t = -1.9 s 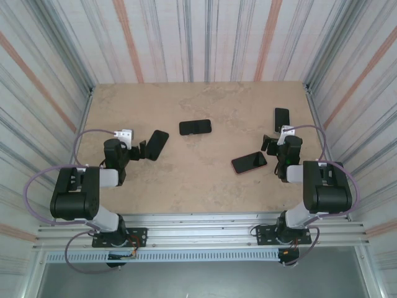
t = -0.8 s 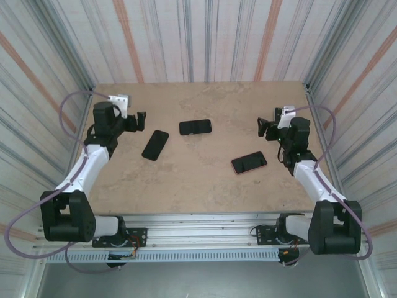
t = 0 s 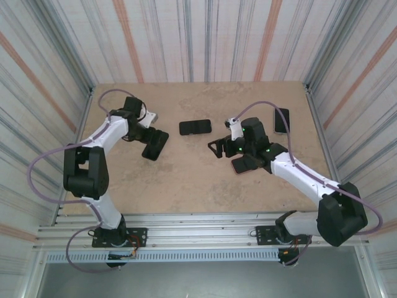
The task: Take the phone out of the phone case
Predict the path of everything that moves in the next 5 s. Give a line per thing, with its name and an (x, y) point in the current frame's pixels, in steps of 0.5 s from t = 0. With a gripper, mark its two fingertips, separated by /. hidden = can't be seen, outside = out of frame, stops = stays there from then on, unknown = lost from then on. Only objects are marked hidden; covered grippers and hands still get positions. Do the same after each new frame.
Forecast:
dark smartphone with teal edge: (156, 145) (156, 145) (156, 145) (156, 145) (155, 146) (159, 137) (168, 132) (173, 130) (176, 124) (180, 107) (179, 100)
black phone case with camera cutout: (156, 145) (156, 145) (156, 145) (156, 145) (155, 146) (159, 137) (168, 132) (173, 130) (176, 124) (180, 107) (179, 100)
robot's left gripper: (144, 138)/(162, 142) (146, 139)/(164, 144) (149, 136)/(166, 141) (149, 141)/(165, 146) (150, 141)/(164, 145) (152, 137)/(167, 136) (163, 131)/(178, 126) (165, 131)/(179, 125) (164, 125)/(180, 117) (168, 105)/(177, 94) (174, 93)/(177, 85)
robot's right gripper: (209, 145)/(226, 139) (195, 150)/(213, 142) (195, 149)/(212, 142) (195, 149)/(212, 142) (193, 147)/(211, 142) (184, 143)/(200, 142) (176, 142)/(185, 144) (175, 139)/(176, 139) (178, 134)/(179, 135) (181, 116)/(181, 117) (181, 111)/(182, 112)

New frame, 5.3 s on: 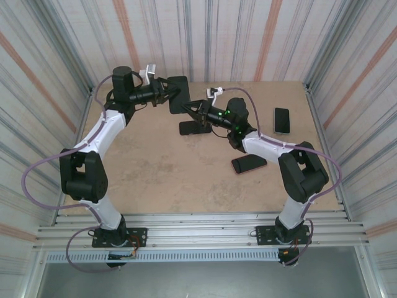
dark smartphone with teal edge: (179, 95) (177, 93) (176, 91) (174, 89) (174, 88) (175, 88) (176, 88) (178, 89) (180, 90) (178, 91) (176, 92)
black phone case with camera cutout: (179, 95) (177, 93) (176, 91) (174, 89) (174, 88) (175, 88) (176, 88) (178, 89) (180, 90) (178, 91) (176, 92)
robot's left gripper: (178, 90)/(179, 85) (176, 86)/(176, 84) (173, 86)/(173, 84) (168, 84)/(168, 82) (167, 82)/(166, 80) (169, 83)/(169, 81) (170, 84)/(170, 83) (172, 85)/(171, 84) (174, 86)/(173, 84) (169, 85)/(169, 84) (174, 80)/(175, 80)
robot's right gripper: (182, 105)/(182, 106) (181, 103)/(181, 104) (182, 104)/(183, 108) (176, 110)/(179, 113) (178, 104)/(180, 106) (175, 105)/(177, 107) (176, 103)/(177, 104) (179, 106)/(179, 106) (182, 109)/(183, 109) (191, 110)/(195, 110) (196, 109)/(200, 104)

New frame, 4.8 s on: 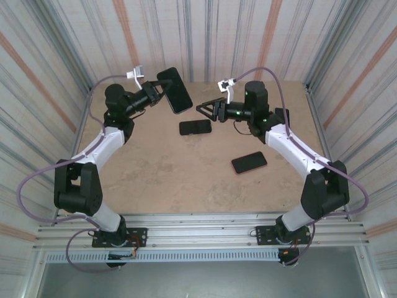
dark smartphone with teal edge: (175, 91) (178, 96) (178, 101) (177, 102) (175, 102) (174, 100) (173, 95) (171, 91) (170, 89) stops
black phone case with camera cutout: (175, 91) (178, 96) (178, 101) (177, 102) (175, 102) (174, 100) (173, 95) (171, 91) (170, 89) stops
robot's left gripper: (171, 82)/(171, 82) (178, 89)/(178, 89) (178, 92)/(178, 93) (178, 93)/(178, 94) (176, 93)/(176, 94) (174, 92)/(174, 92) (175, 89)/(175, 90) (170, 82)/(170, 82) (167, 80)/(167, 79) stops
robot's right gripper: (197, 109)/(202, 106) (193, 118)/(195, 113) (186, 127)/(186, 123) (185, 127)/(185, 125) (184, 127)/(184, 125) (183, 124)/(183, 122) (183, 121)/(183, 117) (193, 106)/(195, 102) (191, 99)/(194, 98) (188, 101)/(190, 100) (189, 96)/(191, 96)

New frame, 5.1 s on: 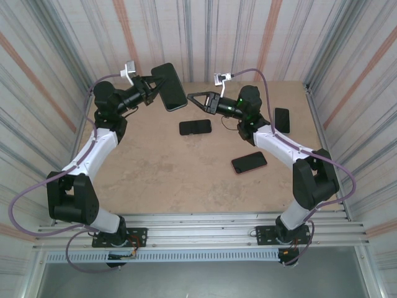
dark smartphone with teal edge: (169, 87) (170, 88) (171, 87) (175, 86) (179, 85) (183, 83) (184, 82) (183, 82) (182, 82) (180, 82) (179, 83)
black phone case with camera cutout: (169, 87) (170, 88) (171, 87) (175, 86) (179, 85) (184, 84) (185, 83) (184, 83) (184, 84) (181, 86) (180, 88)
robot's left gripper: (165, 78)/(165, 77) (165, 80)/(165, 79) (167, 78)/(167, 77) (171, 79)/(170, 77) (171, 86)/(170, 77) (172, 96)/(171, 83) (180, 104)/(178, 91) (184, 102)/(181, 91) (184, 98)/(181, 88) (180, 90)/(179, 86) (179, 89)/(178, 87)
robot's right gripper: (188, 97)/(190, 97) (187, 99)/(188, 99) (184, 101)/(185, 102) (180, 98)/(181, 99) (182, 101)/(182, 101) (187, 93)/(187, 93) (189, 91)/(189, 92) (186, 91)/(186, 91) (186, 91)/(186, 91) (182, 92)/(182, 92) (181, 95)/(181, 95)

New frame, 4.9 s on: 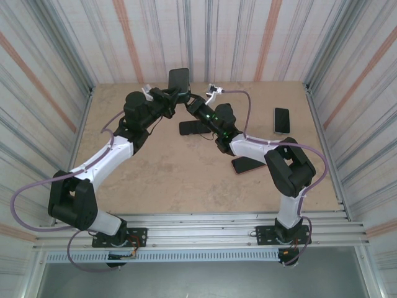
dark smartphone with teal edge: (179, 82) (179, 86) (180, 85) (178, 83) (158, 97) (146, 119) (142, 130) (140, 133) (141, 135) stops
black phone case with camera cutout: (180, 87) (180, 94) (182, 97) (185, 102) (184, 106) (175, 117) (167, 124) (162, 126) (159, 129) (158, 133) (159, 135)
robot's left gripper: (180, 89)/(179, 88) (179, 93)/(178, 92) (180, 93)/(180, 91) (183, 90)/(183, 89) (157, 101)/(157, 100) (147, 128)/(147, 127) (143, 136)/(143, 135) (140, 141)/(141, 137) (140, 147)/(142, 137) (139, 150)/(142, 138) (136, 152)/(141, 140)
robot's right gripper: (181, 93)/(181, 93) (183, 102)/(183, 102) (180, 100)/(181, 100) (187, 107)/(187, 107) (188, 113)/(189, 114) (179, 125)/(179, 125) (169, 130)/(169, 130) (164, 132)/(164, 132) (161, 134)/(161, 135) (160, 139)/(161, 140) (160, 141)/(164, 144)

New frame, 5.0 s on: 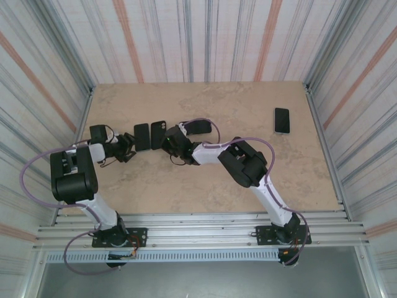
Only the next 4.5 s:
robot's left gripper: (136, 152)/(141, 140) (133, 148)/(139, 136) (132, 141)/(140, 129) (148, 145)/(158, 132) (158, 147)/(168, 134) (157, 149)/(168, 136) (156, 151)/(168, 137) stops
robot's right gripper: (160, 141)/(164, 144) (161, 136)/(171, 141) (173, 128)/(186, 127) (195, 127)/(208, 116) (202, 131)/(207, 115) (201, 131)/(204, 115) (201, 135)/(203, 119) (198, 139)/(199, 123) stops

